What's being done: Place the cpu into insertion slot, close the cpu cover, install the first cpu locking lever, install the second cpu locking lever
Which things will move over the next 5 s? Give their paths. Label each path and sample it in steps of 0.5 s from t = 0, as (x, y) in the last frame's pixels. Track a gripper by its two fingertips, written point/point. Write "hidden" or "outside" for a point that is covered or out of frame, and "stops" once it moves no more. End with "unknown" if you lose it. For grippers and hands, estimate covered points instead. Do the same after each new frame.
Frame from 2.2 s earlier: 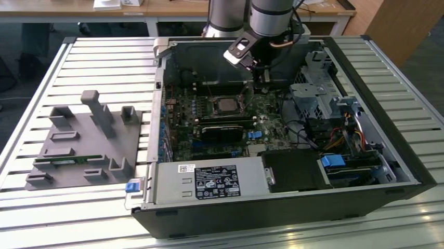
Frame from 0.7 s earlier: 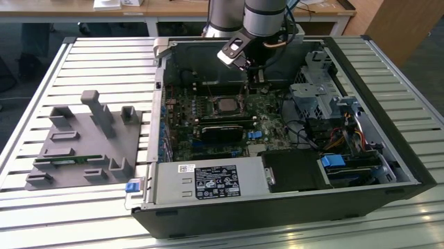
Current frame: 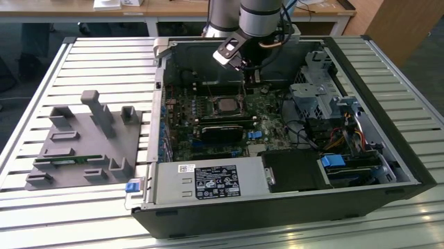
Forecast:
gripper: (248, 93)/(248, 93) (246, 93)/(246, 93) (244, 94)/(244, 94) (243, 95)/(243, 95) (242, 96)/(242, 96) (241, 98)/(241, 98) (240, 99)/(240, 99) (240, 99)/(240, 99) (237, 100)/(237, 100) stops

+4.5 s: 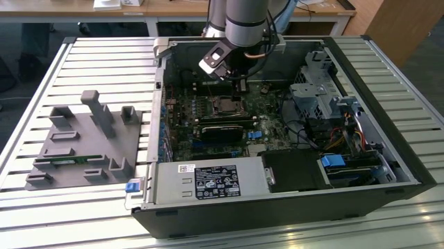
metal cpu locking lever: (239, 104) (238, 104) (237, 105) (237, 106) (236, 107) (235, 108) (234, 109) (234, 111) stops
gripper: (236, 100)/(236, 100) (235, 100)/(235, 100) (233, 100)/(233, 100) (233, 101)/(233, 101) (232, 102)/(232, 102) (230, 102)/(230, 102) (227, 103)/(227, 102) (225, 103)/(225, 103) (223, 104)/(223, 104) stops

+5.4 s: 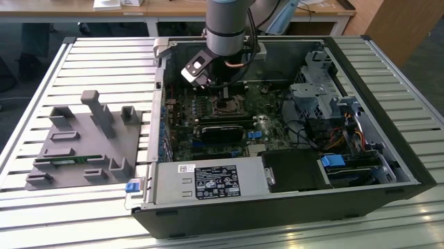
gripper: (221, 106)/(221, 106) (221, 106)/(221, 106) (222, 106)/(222, 106) (223, 105)/(223, 105) (223, 105)/(223, 105) (222, 106)/(222, 106) (226, 106)/(226, 105) (226, 104)/(226, 104) (227, 101)/(227, 101) stops

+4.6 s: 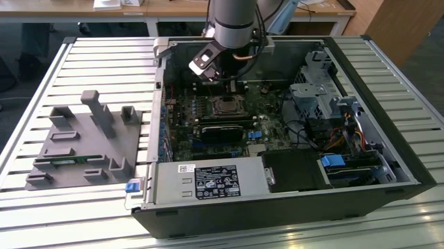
gripper: (227, 100)/(227, 100) (229, 100)/(229, 100) (229, 100)/(229, 100) (230, 100)/(230, 100) (230, 100)/(230, 100) (230, 99)/(230, 99) (230, 99)/(230, 98) (230, 98)/(230, 98) (230, 98)/(230, 97) (230, 96)/(230, 95) (231, 91)/(231, 91)

